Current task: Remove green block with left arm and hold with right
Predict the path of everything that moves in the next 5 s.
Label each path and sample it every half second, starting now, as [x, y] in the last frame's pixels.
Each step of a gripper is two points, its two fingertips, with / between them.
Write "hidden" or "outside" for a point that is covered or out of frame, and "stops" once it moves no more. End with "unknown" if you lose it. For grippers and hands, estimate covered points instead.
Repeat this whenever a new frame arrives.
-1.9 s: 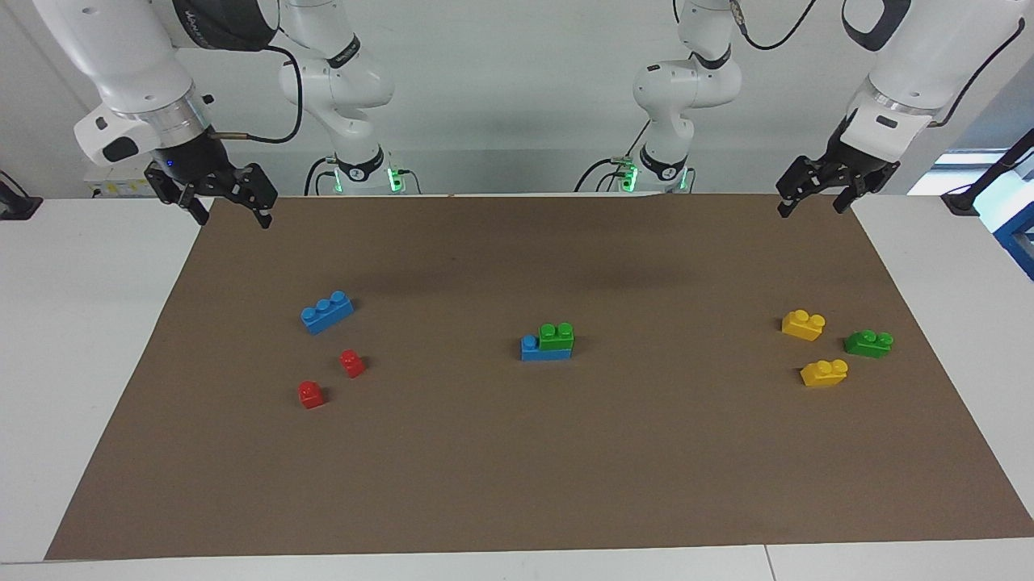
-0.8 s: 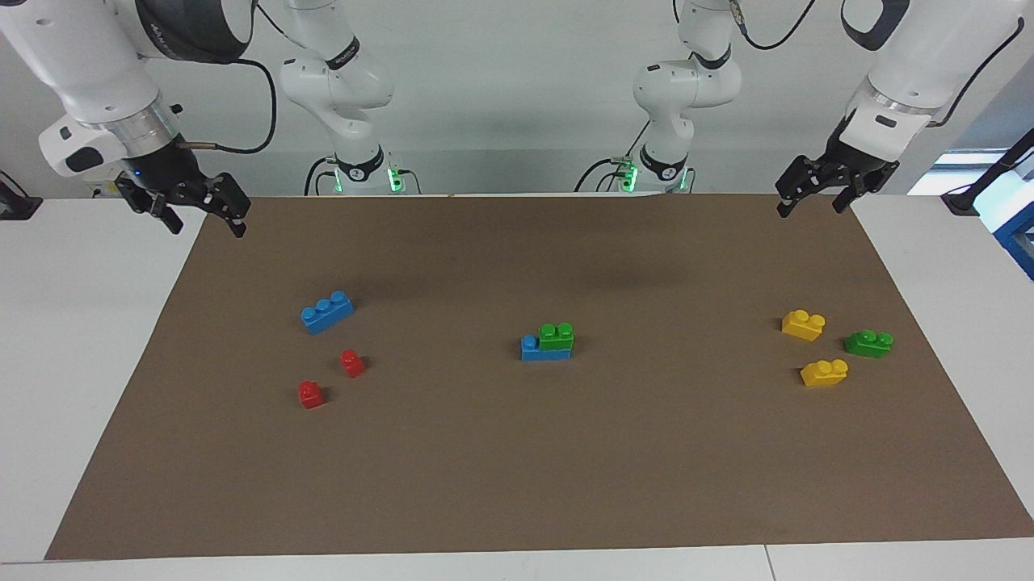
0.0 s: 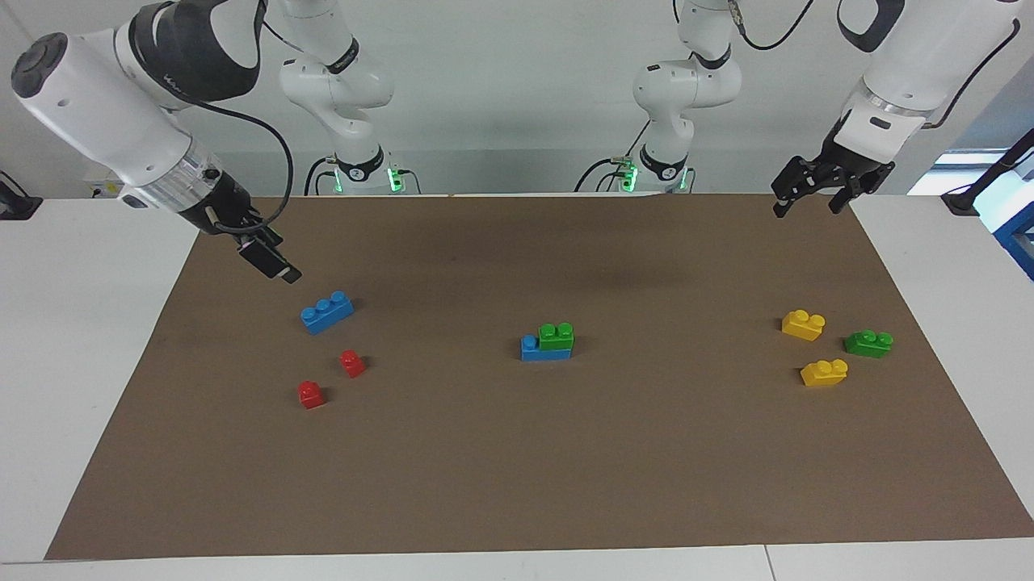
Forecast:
robot's left gripper: [782, 213]/[833, 209] [754, 211]/[803, 208] [721, 210]/[763, 202] [676, 218]/[713, 201] [646, 230]/[667, 203] [631, 239]/[632, 207] [622, 252]/[614, 218] [613, 277]/[599, 243] [597, 296]/[581, 261] [590, 310]/[573, 274] [582, 322]/[566, 286]
robot's right gripper: [278, 244]/[295, 276] [331, 260]/[336, 298] [363, 290]/[359, 333] [407, 281]/[412, 324] [430, 287]/[436, 331] [443, 294]/[450, 338] [457, 309]/[463, 352] [483, 321]/[490, 364] [501, 333]/[508, 375] [513, 338]/[517, 380] [519, 337]/[524, 379]

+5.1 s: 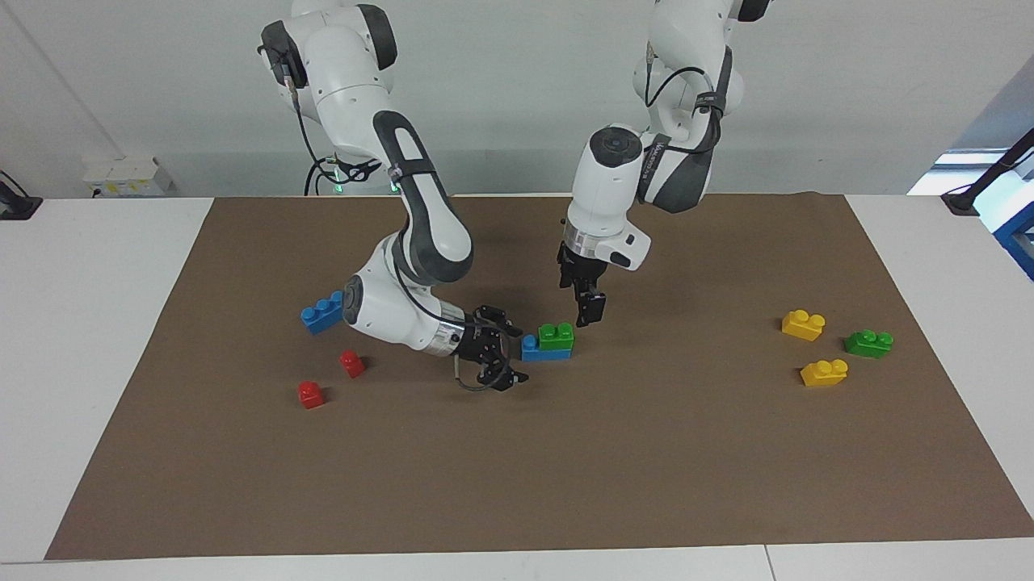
robot's left gripper: [582, 324]/[566, 289] [578, 338]/[563, 302] [579, 342]/[562, 306] [576, 345]/[559, 309] [573, 349]/[557, 313] [573, 350]/[557, 314] [572, 352]/[557, 316] [569, 352]/[554, 317] [569, 353]/[555, 320] [564, 347]/[557, 332] [564, 347]/[558, 333]
robot's right gripper: [520, 336]/[525, 378] [525, 324]/[530, 365] [521, 319]/[526, 358] [522, 322]/[526, 361] [527, 325]/[530, 362] [532, 325]/[535, 362] stops

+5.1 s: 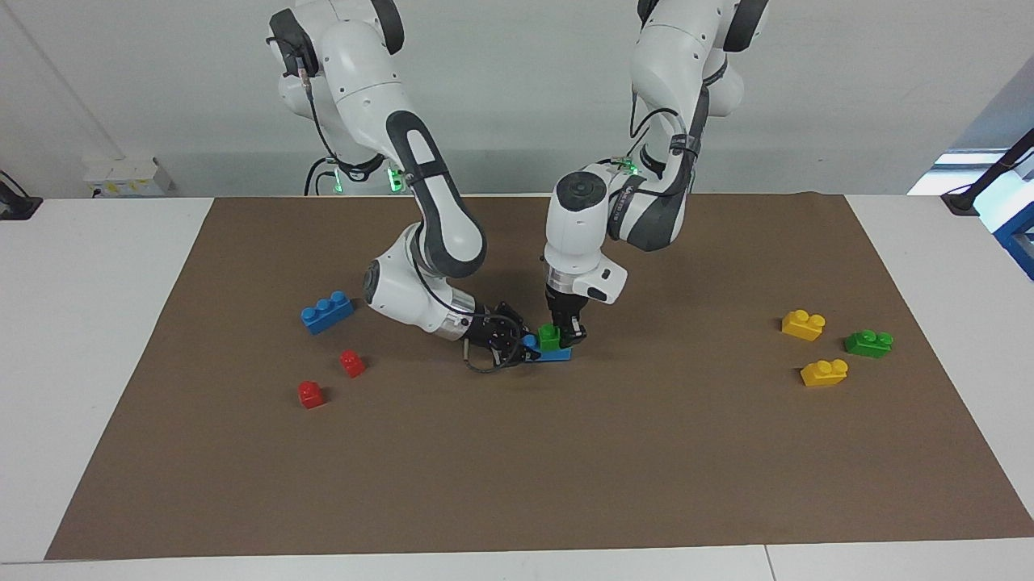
green block: [554, 337] [558, 329] [573, 300] [608, 291] [693, 307] [750, 314] [771, 324] [762, 335] [756, 344] [755, 350] [754, 353]
long blue block: [546, 349] [547, 349] [546, 349] [539, 349] [489, 342] [431, 329] [391, 322] [392, 323] stops
robot's left gripper: [564, 347]/[558, 333] [573, 334]/[566, 321] [593, 305]/[586, 291] [633, 304]/[629, 289] [705, 319]/[703, 303] [773, 329]/[773, 314] [785, 337]/[786, 324] [768, 347]/[771, 335] [757, 359]/[761, 347] stops
robot's right gripper: [537, 342]/[538, 356] [537, 343]/[538, 357] [537, 343]/[538, 357] [531, 350]/[530, 364] [480, 336]/[480, 351] [421, 320]/[422, 335] [378, 318]/[380, 333] [386, 318]/[388, 332] [384, 322]/[386, 336] stops

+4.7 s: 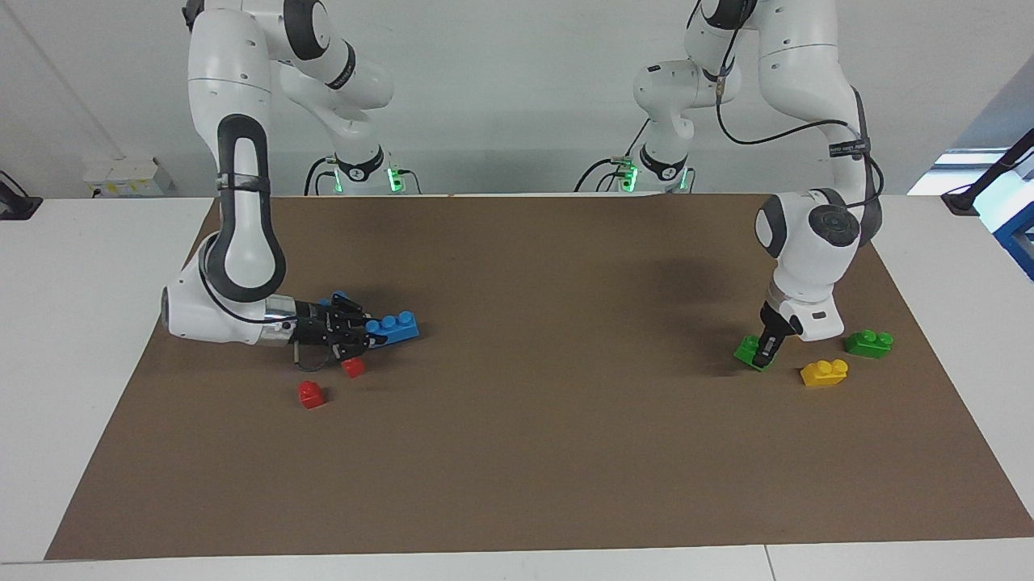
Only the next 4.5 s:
robot's left gripper: [759, 365]/[764, 353] [757, 368]/[763, 355] [757, 374]/[770, 343] [782, 358]/[796, 326] [806, 324]/[836, 296] [807, 269]/[851, 250] [797, 210]/[848, 200] stops
robot's right gripper: [384, 326]/[386, 339] [383, 329]/[386, 343] [382, 326]/[385, 346] [375, 318]/[381, 355] [362, 309]/[370, 345] [317, 297]/[346, 320] [261, 273]/[313, 273] [228, 224]/[288, 221] [228, 212]/[287, 209] [226, 210]/[286, 208]

